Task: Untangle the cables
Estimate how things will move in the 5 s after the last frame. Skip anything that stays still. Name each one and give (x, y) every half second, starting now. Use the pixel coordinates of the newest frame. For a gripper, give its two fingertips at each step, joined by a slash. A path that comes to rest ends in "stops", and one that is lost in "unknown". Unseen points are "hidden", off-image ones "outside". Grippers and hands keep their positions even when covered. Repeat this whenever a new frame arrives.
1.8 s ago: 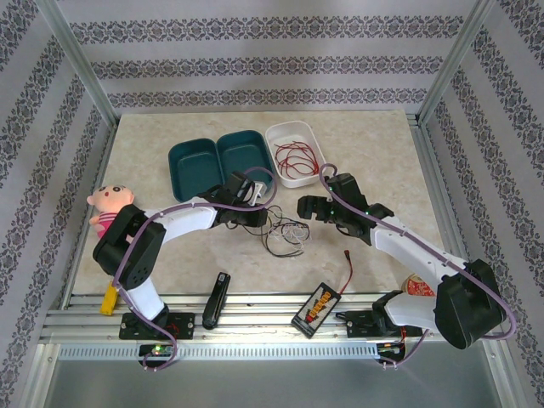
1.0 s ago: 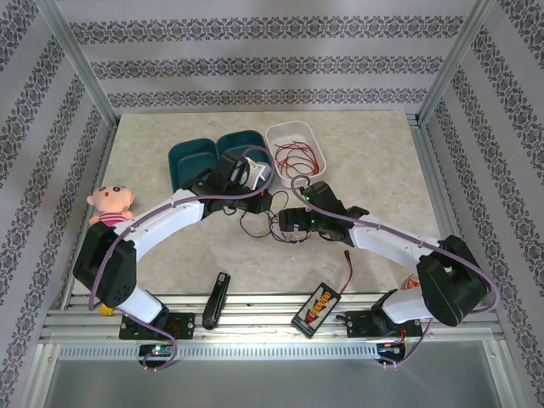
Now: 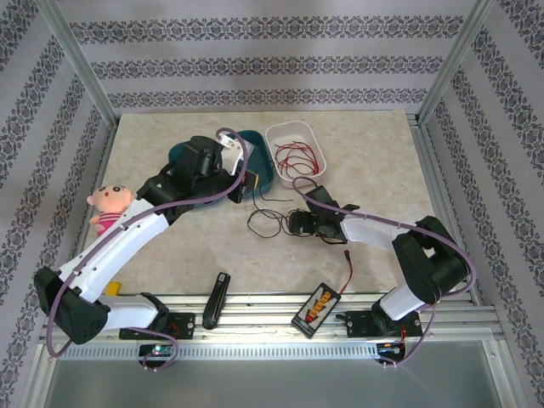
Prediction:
short black cable: (264, 195) (246, 149) (245, 158) (244, 166) (246, 173) (245, 175) (240, 170) stops
robot's left gripper: (256, 177)/(256, 177) (231, 138)/(231, 138) (231, 139)/(231, 139) (230, 144)/(230, 144) (238, 155)/(238, 155) (228, 152)/(248, 159) (218, 151)/(247, 158) (242, 205)/(264, 213) (247, 216)/(261, 222) (250, 211)/(260, 215) (255, 212)/(255, 212)
robot's right gripper: (296, 224)/(322, 228) (296, 221)/(323, 225) (295, 215)/(323, 220) (298, 212)/(326, 217) (301, 213)/(329, 217) (306, 209)/(335, 214) (314, 207)/(339, 213) (313, 208)/(337, 214) (312, 207)/(339, 215) stops

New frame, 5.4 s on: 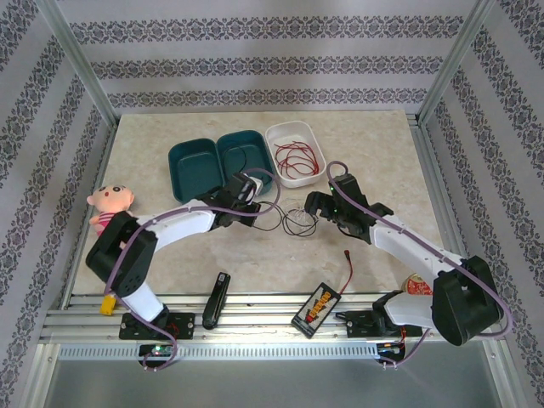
long black cable: (275, 218) (274, 215) (273, 212) (269, 198) (265, 177) (252, 157) (241, 158) (245, 142) (247, 132) (243, 140) (247, 131)
robot's left gripper: (251, 210)/(251, 210) (245, 205)/(245, 205) (248, 201)/(248, 201) (245, 187)/(245, 187) (230, 155)/(230, 155) (205, 123)/(205, 123) (215, 120)/(215, 120) (219, 98)/(219, 98) (228, 92)/(228, 92) (221, 90)/(221, 90) (221, 75)/(221, 75)
robot's right gripper: (312, 202)/(339, 211) (308, 206)/(336, 213) (294, 207)/(322, 211) (298, 217)/(325, 221) (301, 216)/(328, 221) (300, 214)/(327, 221) (304, 186)/(329, 196) (331, 179)/(357, 191) (340, 183)/(368, 196) stops

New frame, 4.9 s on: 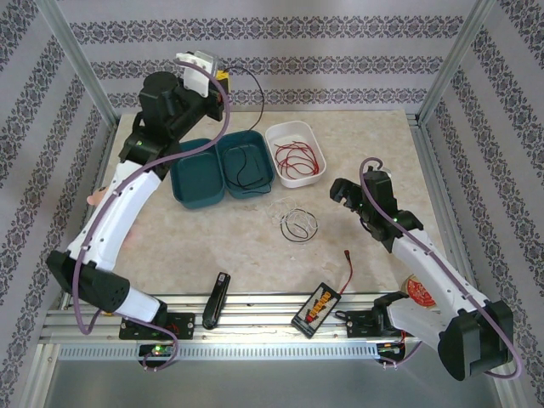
long black cable: (247, 131) (246, 129) (246, 143) (246, 158) (247, 167) stops
robot's left gripper: (224, 76)/(224, 76) (221, 76)/(221, 76) (223, 84)/(223, 84) (228, 117)/(228, 117) (236, 144)/(236, 144) (235, 148)/(237, 148) (226, 148)/(244, 151) (233, 155)/(261, 162) (285, 211)/(300, 229) (296, 222)/(307, 237) (300, 228)/(304, 236)
robot's right gripper: (339, 186)/(366, 198) (339, 188)/(366, 200) (339, 188)/(366, 201) (338, 189)/(365, 201) (338, 189)/(365, 201) (338, 189)/(365, 201) (338, 190)/(365, 202) (333, 196)/(360, 208) (326, 203)/(352, 215) (323, 203)/(348, 216) (320, 205)/(345, 217)

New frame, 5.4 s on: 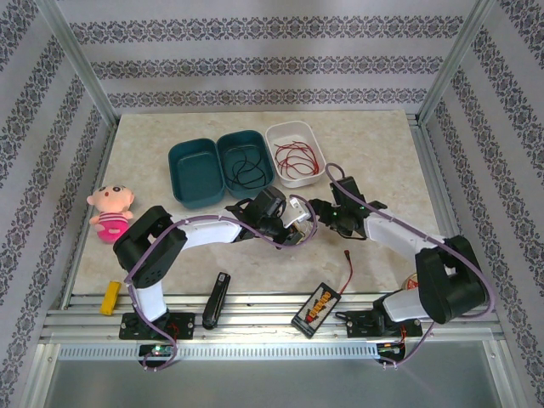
curled black cable: (298, 225) (298, 228) (297, 236) (266, 216) (259, 203) (277, 182) (283, 146) (284, 130) (271, 120) (239, 121) (244, 146)
thin white cable: (291, 218) (292, 221) (297, 231) (269, 228) (260, 233) (275, 235) (277, 217) (271, 211) (272, 218) stops
robot's left gripper: (299, 233)/(300, 236) (299, 233)/(299, 233) (291, 217)/(291, 217) (268, 183)/(268, 184) (262, 165)/(262, 165) (271, 142)/(271, 142) (275, 101)/(275, 101) (276, 76)/(276, 77) (258, 67)/(259, 67) (234, 75)/(234, 75) (242, 106)/(243, 106)
robot's right gripper: (308, 213)/(333, 223) (291, 210)/(317, 217) (294, 217)/(313, 221) (313, 220)/(323, 223) (315, 210)/(329, 215) (313, 196)/(328, 201) (327, 194)/(341, 200) (305, 194)/(321, 193) (305, 194)/(323, 193) (308, 196)/(331, 197) (309, 195)/(333, 197)

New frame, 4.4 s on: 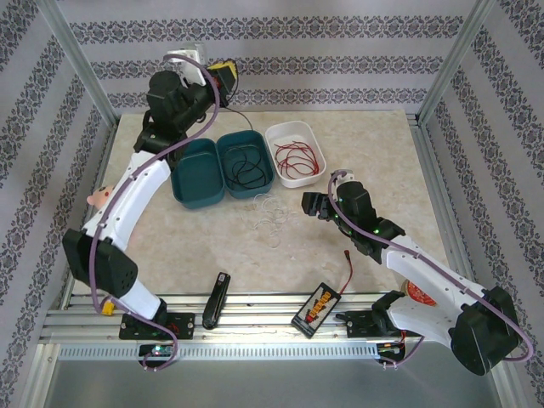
curled black cable: (238, 115) (244, 145) (246, 153) (248, 162) (250, 170) stops
robot's left gripper: (230, 66)/(231, 66) (242, 102)/(242, 102) (248, 129)/(249, 129) (259, 157)/(259, 157) (253, 165)/(264, 164) (241, 142)/(260, 142) (259, 150)/(268, 151) (265, 161)/(270, 161) (265, 165)/(265, 165) (258, 183)/(258, 183) (248, 167)/(258, 167)
robot's right gripper: (307, 195)/(330, 196) (309, 195)/(333, 197) (309, 195)/(334, 197) (309, 195)/(334, 197) (310, 194)/(334, 196) (309, 195)/(334, 197) (308, 194)/(332, 196) (310, 192)/(335, 195) (311, 193)/(335, 196) (311, 194)/(333, 197) (297, 204)/(314, 205)

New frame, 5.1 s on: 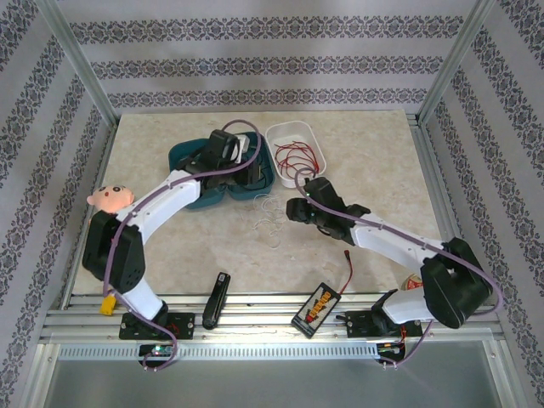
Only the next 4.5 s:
thin white cable: (272, 218) (272, 218) (272, 219) (276, 223) (279, 226) (281, 228) (283, 222) (284, 221) (277, 203) (268, 181)
robot's left gripper: (244, 171)/(255, 172) (230, 206)/(248, 207) (239, 215)/(257, 216) (249, 216)/(263, 217) (255, 216)/(265, 217) (265, 216)/(265, 216) (261, 198)/(261, 198) (258, 201)/(258, 201) (238, 160)/(238, 160) (245, 133)/(245, 133)
robot's right gripper: (292, 207)/(309, 207) (268, 227)/(287, 226) (286, 232)/(286, 232) (307, 230)/(307, 230) (308, 230)/(308, 230) (316, 225)/(316, 225) (314, 223)/(325, 225) (304, 235)/(310, 237) (318, 227)/(318, 227) (316, 220)/(318, 221)

